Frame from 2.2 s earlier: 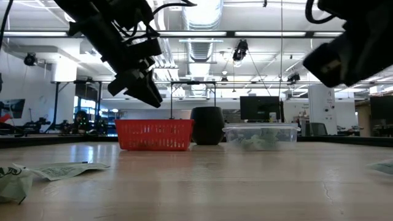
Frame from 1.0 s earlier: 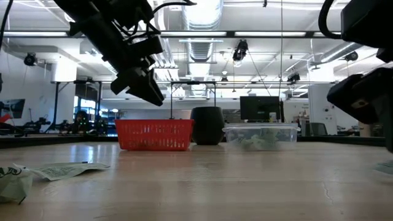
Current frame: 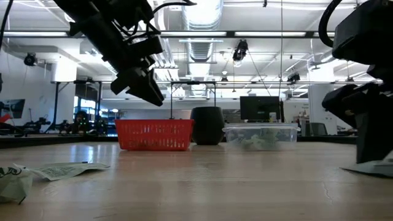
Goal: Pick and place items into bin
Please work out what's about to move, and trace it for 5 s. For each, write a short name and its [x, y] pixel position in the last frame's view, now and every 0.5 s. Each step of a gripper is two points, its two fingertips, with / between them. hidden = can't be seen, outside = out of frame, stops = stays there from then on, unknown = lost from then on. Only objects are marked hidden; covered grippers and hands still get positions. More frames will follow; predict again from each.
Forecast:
pale green paper packet: [372, 168] [350, 164] [328, 144] [305, 123] [279, 100] [257, 98] [253, 110] [255, 117] [258, 128] [260, 137] [260, 137]
robot's left gripper: [161, 99]/[159, 103] [161, 99]/[159, 103] [161, 99]/[159, 103] [161, 99]/[159, 103] [160, 99]/[159, 103] [160, 99]/[159, 103] [160, 99]/[159, 103] [160, 99]/[159, 103] [156, 74]/[153, 77] [111, 83]/[94, 86] [86, 128]/[56, 133]
robot's right gripper: outside/[367, 172] [362, 170]/[343, 165] [347, 165]/[340, 163] [331, 148]/[331, 148] [284, 97]/[284, 97] [258, 94]/[258, 94] [256, 112]/[256, 112] [255, 114]/[255, 112] [261, 111]/[260, 108] [264, 98]/[263, 96] [265, 97]/[264, 95]

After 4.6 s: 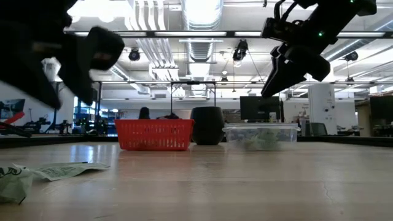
flat pale green wrapper: [65, 170] [65, 170] [66, 170] [72, 168] [83, 167] [95, 164] [98, 164] [96, 161] [93, 157] [98, 143] [115, 114]
robot's left gripper: [91, 100]/[67, 102] [87, 122]/[55, 126] [54, 174]/[10, 184] [65, 176]/[32, 185] [59, 180]/[58, 180] [67, 168]/[64, 169] [110, 141]/[78, 151] [127, 149]/[82, 162] [123, 163]/[76, 176] [114, 164]/[89, 171] [107, 142]/[97, 144]

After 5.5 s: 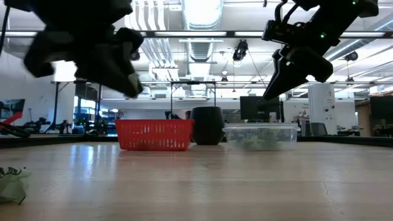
flat pale green wrapper: [133, 84] [152, 94] [152, 112] [150, 139] stops
crumpled wrapper with black print: [12, 184] [12, 184] [12, 184] [12, 184] [12, 184] [12, 184] [12, 184] [12, 184] [28, 173] [110, 121] [161, 97]
robot's left gripper: [138, 94]/[134, 96] [157, 93]/[156, 95] [158, 104]/[156, 109] [157, 105]/[153, 108] [133, 99]/[119, 99] [79, 99]/[36, 97] [45, 150]/outside [41, 183]/outside [16, 190]/outside [90, 133]/[89, 133] [157, 81]/[157, 82]

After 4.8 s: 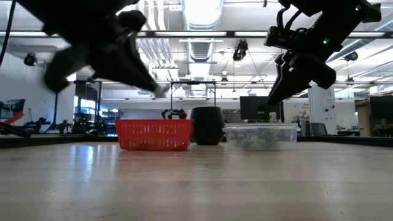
crumpled wrapper with black print: [159, 90] [165, 106] [169, 113] [169, 123] [167, 137] stops
robot's left gripper: [151, 90]/[151, 91] [160, 90]/[160, 91] [161, 109]/[160, 110] [161, 108]/[160, 109] [168, 96]/[166, 101] [172, 47]/[172, 50] [138, 12]/[137, 9] [121, 16]/[118, 13] [110, 30]/[107, 27] [105, 45]/[103, 43] [105, 57]/[102, 55]
robot's right gripper: [269, 104]/[269, 103] [270, 105]/[269, 104] [270, 105]/[269, 104] [270, 105]/[269, 104] [261, 98]/[261, 97] [256, 58]/[257, 57] [270, 22]/[270, 23] [298, 1]/[295, 3] [307, 13]/[304, 15] [306, 29]/[304, 31] [307, 42]/[304, 44]

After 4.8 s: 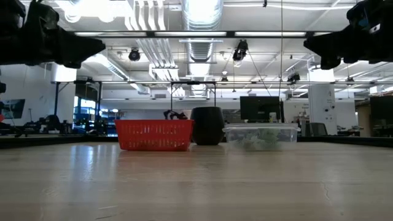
robot's left gripper: [106, 53]/[104, 51] [103, 61]/[98, 59] [104, 71]/[100, 70] [107, 77]/[103, 76] [103, 65]/[99, 62] [103, 69]/[99, 65] [104, 71]/[100, 68] stops
robot's right gripper: [306, 41]/[304, 43] [310, 43]/[307, 45] [307, 65]/[305, 66] [308, 69]/[306, 70] stops

